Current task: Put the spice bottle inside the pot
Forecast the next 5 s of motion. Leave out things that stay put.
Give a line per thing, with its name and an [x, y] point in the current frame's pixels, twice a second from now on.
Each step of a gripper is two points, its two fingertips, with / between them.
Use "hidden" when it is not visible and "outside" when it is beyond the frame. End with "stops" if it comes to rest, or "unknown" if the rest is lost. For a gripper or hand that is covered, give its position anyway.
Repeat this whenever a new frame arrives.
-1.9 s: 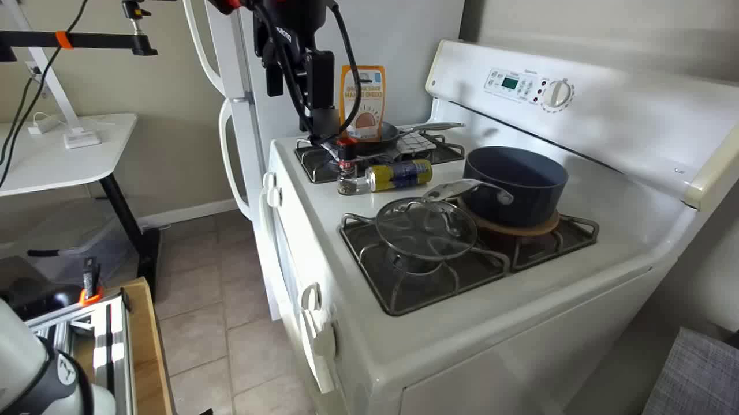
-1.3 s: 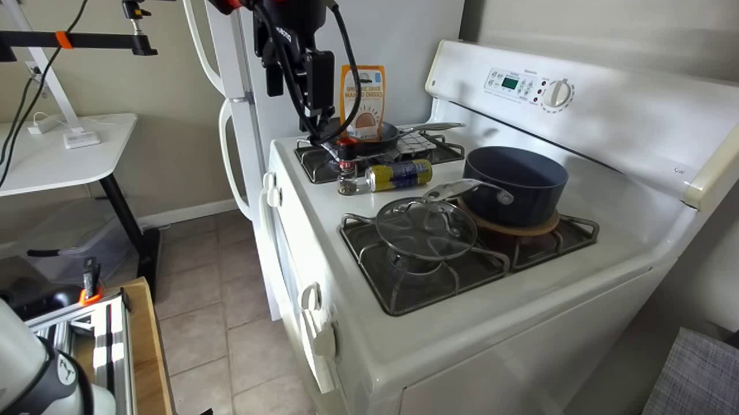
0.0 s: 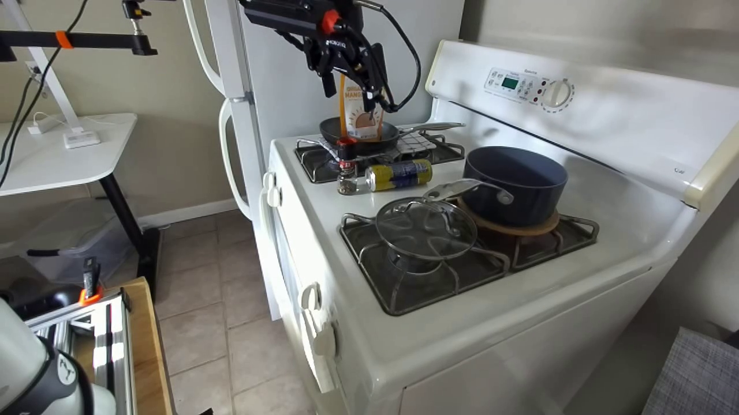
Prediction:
spice bottle with red and black cap: [346, 166] [346, 166] [346, 166] [346, 166] [346, 166] [347, 162] [354, 129] [374, 86] [436, 59] [502, 66] [513, 100]
black robot gripper: [329, 97]/[369, 111] [326, 122]/[370, 135] [329, 137]/[371, 149] [334, 144]/[367, 153] [340, 146]/[359, 153] [343, 143]/[356, 149] [348, 108]/[364, 115] [366, 62]/[384, 71] [428, 30]/[448, 39] [495, 37]/[516, 46] [509, 74]/[528, 84]

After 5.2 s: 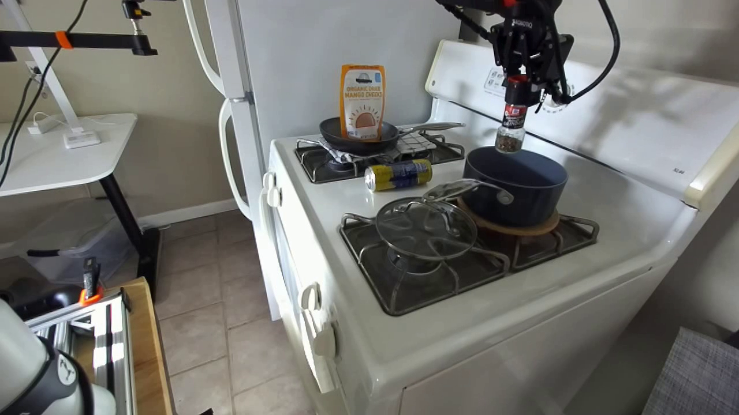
spice bottle with red and black cap: [514, 114] [513, 127] [513, 140] [513, 152] [517, 149] [520, 148] [517, 150] [511, 153] [502, 156] [487, 164] [489, 163]
black robot gripper: [510, 90]/[529, 100] [510, 105]/[528, 116] [510, 120]/[528, 131] [511, 133]/[528, 145] [514, 129]/[532, 141] [518, 126]/[536, 137] [514, 130]/[532, 141] [507, 134]/[524, 146] [506, 136]/[529, 149] [505, 141]/[540, 155] [503, 139]/[540, 152]

